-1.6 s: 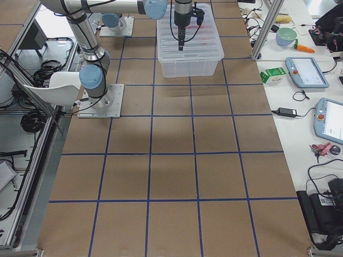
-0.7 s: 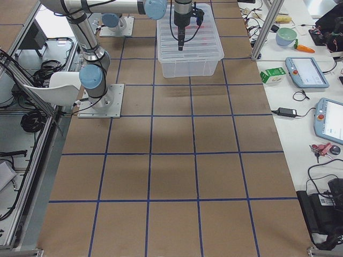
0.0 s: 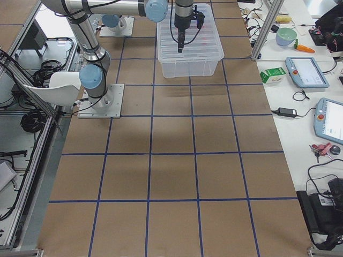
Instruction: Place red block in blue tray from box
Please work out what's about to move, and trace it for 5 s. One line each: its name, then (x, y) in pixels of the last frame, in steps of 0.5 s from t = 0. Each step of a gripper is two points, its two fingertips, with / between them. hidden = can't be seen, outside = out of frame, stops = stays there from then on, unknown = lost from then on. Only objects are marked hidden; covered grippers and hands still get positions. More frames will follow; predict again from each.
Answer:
clear plastic box lid: (188, 31) (188, 31) (188, 31) (188, 31) (188, 31) (188, 32) (189, 37) (190, 42) (191, 47) (191, 50) (191, 51)
robot's right gripper: (181, 41)/(180, 52) (181, 46)/(180, 57) (180, 50)/(180, 61) (186, 53)/(186, 64) (189, 55)/(189, 66) (189, 59)/(190, 70) (191, 64)/(193, 75) (193, 73)/(195, 84) (194, 78)/(196, 90) (194, 83)/(197, 95) (194, 85)/(197, 97)

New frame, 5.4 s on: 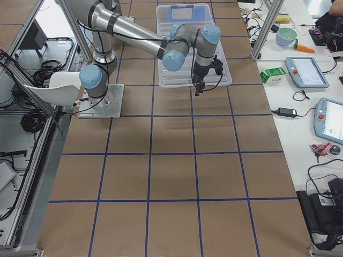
robot's left gripper: outside (177, 4)/(178, 10) (177, 11)/(178, 18) (179, 16)/(179, 23) (179, 20)/(179, 27) (178, 22)/(178, 29) (178, 24)/(178, 31) (178, 26)/(178, 33) (177, 30)/(177, 33) (179, 28)/(179, 30) (181, 13)/(182, 15)
robot's right gripper: (195, 83)/(197, 94) (194, 71)/(197, 82) (193, 60)/(196, 71) (192, 60)/(194, 71) (191, 64)/(193, 76) (191, 65)/(193, 77) (191, 65)/(192, 77) (188, 67)/(190, 79) stops

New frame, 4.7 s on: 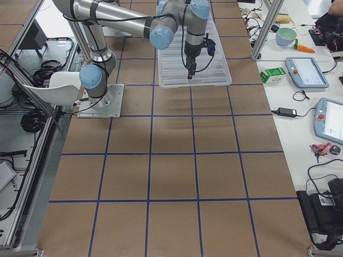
clear plastic box lid: (191, 52) (191, 52) (191, 52) (191, 52) (191, 51) (191, 50) (191, 48) (190, 43) (189, 38) (188, 33) (188, 32)
robot's left gripper: (180, 25)/(180, 27) (183, 5)/(183, 8) outside outside (185, 7)/(185, 9) (184, 9)/(184, 12) outside/(185, 4) outside outside outside outside
robot's right gripper: (188, 67)/(190, 79) (189, 70)/(191, 82) (194, 81)/(196, 93) (194, 89)/(196, 101) (191, 90)/(193, 102) (190, 87)/(192, 100) (190, 84)/(192, 97) (190, 77)/(192, 89) (190, 69)/(191, 81) (190, 63)/(190, 73) (190, 60)/(189, 71)

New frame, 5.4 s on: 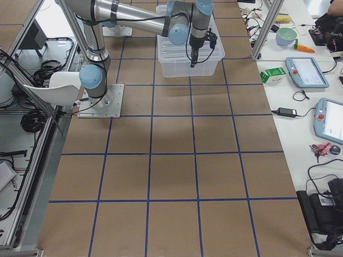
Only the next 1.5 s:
robot's right gripper: (192, 56)/(192, 67) (193, 45)/(192, 57) (186, 39)/(185, 50) (184, 37)/(182, 48)

